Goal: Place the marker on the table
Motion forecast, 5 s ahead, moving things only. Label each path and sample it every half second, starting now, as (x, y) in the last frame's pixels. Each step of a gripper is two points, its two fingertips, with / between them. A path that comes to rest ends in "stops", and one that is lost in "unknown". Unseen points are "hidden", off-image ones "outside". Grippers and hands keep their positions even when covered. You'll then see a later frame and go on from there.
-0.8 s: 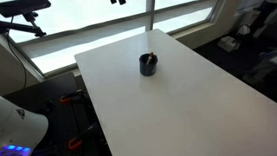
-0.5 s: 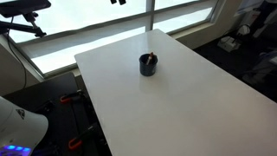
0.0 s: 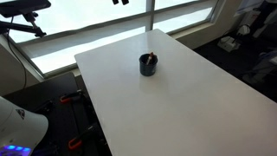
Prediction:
brown and white marker: (148, 61) (148, 61) (148, 61) (148, 61) (148, 61) (148, 61) (149, 61) (149, 62) (149, 62) (146, 65) (145, 65)
gripper: (126, 3)/(117, 3) (152, 1)/(137, 2) (155, 27)/(142, 22) (155, 27)/(142, 22) (154, 37)/(141, 32) (153, 46)/(142, 40) (158, 53)/(147, 46) (154, 59)/(146, 53) (154, 59)/(146, 55) (149, 61)/(145, 60) (148, 63)/(145, 61)

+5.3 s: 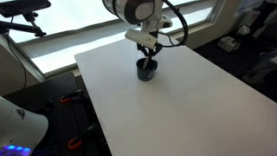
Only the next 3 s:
brown and white marker: (145, 64) (154, 42) (172, 44) (168, 65) (156, 81) (156, 91) (155, 96)
gripper: (150, 59)/(147, 57) (159, 36)/(156, 35) (181, 31)/(177, 30) (174, 63)/(171, 61) (164, 78)/(162, 76) (165, 90)/(162, 87) (163, 94)/(161, 91)

